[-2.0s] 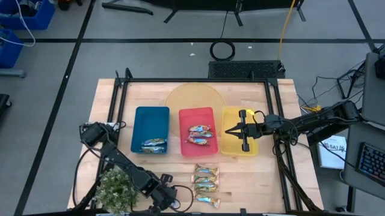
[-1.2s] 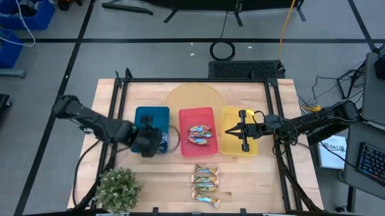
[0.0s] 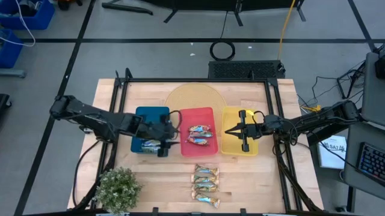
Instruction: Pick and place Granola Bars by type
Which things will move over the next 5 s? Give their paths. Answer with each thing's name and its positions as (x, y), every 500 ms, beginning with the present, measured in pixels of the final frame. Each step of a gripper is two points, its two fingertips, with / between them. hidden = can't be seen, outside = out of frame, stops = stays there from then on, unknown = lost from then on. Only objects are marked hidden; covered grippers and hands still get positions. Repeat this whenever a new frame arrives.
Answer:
gold-wrapped granola bar: (206, 170) (206, 170) (206, 170) (206, 170) (206, 170) (206, 170) (207, 171) (215, 160) (233, 135) (236, 124) hidden
robot's left gripper: (181, 134)/(180, 143) (170, 134)/(170, 135) (161, 127)/(161, 129) (161, 123)/(161, 126) stops
robot's right gripper: (224, 131)/(224, 131) (224, 128)/(224, 128) (222, 119)/(222, 119) (208, 148)/(208, 148) (208, 171)/(208, 169) (208, 173)/(208, 167) (210, 174)/(210, 168) (208, 168)/(208, 166) (233, 137)/(234, 135) (238, 124)/(239, 123) (245, 129)/(246, 128)

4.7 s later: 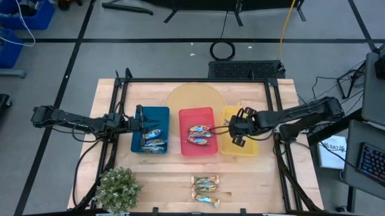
gold-wrapped granola bar: (236, 125) hidden hidden hidden (243, 133) stops
robot's left gripper: (160, 122)/(161, 124) (160, 122)/(161, 125) (160, 122)/(161, 125) (161, 122)/(161, 125) (161, 122)/(161, 125) (161, 122)/(161, 125) (172, 137)/(172, 140) (193, 161)/(192, 165) (209, 176)/(208, 186) (205, 172)/(205, 182) (205, 174)/(204, 180)
robot's right gripper: (237, 127)/(238, 126) (245, 133)/(245, 132) (242, 135)/(244, 130) (222, 141)/(223, 135) (206, 177)/(206, 171) (210, 180)/(210, 174) (216, 157)/(216, 153) (229, 135)/(229, 135) (230, 139)/(230, 139) stops

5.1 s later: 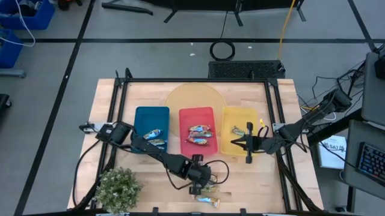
gold-wrapped granola bar: (205, 179) (217, 143) (226, 123) (232, 131) (238, 138) (238, 140) stops
robot's left gripper: (205, 175)/(205, 178) (214, 154)/(214, 157) (231, 122)/(231, 123) (239, 128)/(239, 129) (238, 129)/(237, 134) (219, 131)/(218, 136) (175, 134)/(175, 134) (162, 129)/(163, 129) stops
robot's right gripper: (231, 142)/(231, 142) (231, 147)/(231, 147) (235, 157)/(235, 157) (235, 156)/(235, 156) (235, 156)/(235, 156) (235, 156)/(235, 156) (233, 155)/(233, 155) (221, 145)/(221, 145) (209, 161)/(209, 161) (205, 190)/(204, 184) (211, 191)/(209, 182)

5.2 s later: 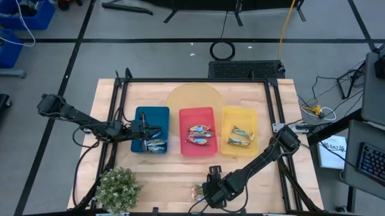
gold-wrapped granola bar: (205, 188) (209, 176) (224, 145) (239, 132) stops
robot's left gripper: (162, 128)/(163, 130) (162, 128)/(163, 130) (163, 128)/(163, 130) (163, 128)/(163, 130) (163, 128)/(163, 130) (164, 137)/(164, 139) (185, 146)/(185, 146) (198, 180)/(198, 183) (206, 194)/(204, 205) (200, 189)/(199, 200) (204, 193)/(203, 198)
robot's right gripper: (213, 188)/(211, 180) (210, 182)/(210, 180) (231, 141)/(231, 140) (241, 136)/(241, 135) (242, 138)/(244, 132) (232, 134)/(233, 128) (230, 137)/(230, 137) (232, 146)/(232, 145) stops

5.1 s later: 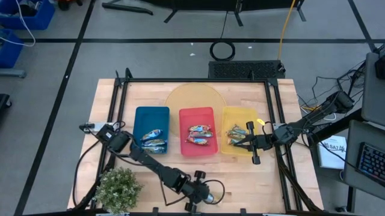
gold-wrapped granola bar: (206, 197) (221, 169) (235, 141) (238, 136) stops
robot's left gripper: (205, 193)/(204, 196) (224, 166)/(224, 168) (237, 138)/(237, 139) (235, 131)/(235, 140) (215, 132)/(215, 137) (162, 137)/(162, 137) (151, 128)/(151, 128) (150, 118)/(150, 118) (153, 120)/(153, 120) (149, 120)/(149, 120) (151, 124)/(151, 124)
robot's right gripper: (233, 145)/(233, 145) (240, 152)/(240, 152) (249, 158)/(249, 158) (245, 152)/(245, 152) (243, 150)/(243, 149) (242, 138)/(242, 138) (246, 131)/(246, 131) (249, 124)/(249, 124) (248, 120)/(248, 120) (246, 122)/(246, 122) (244, 124)/(244, 124)

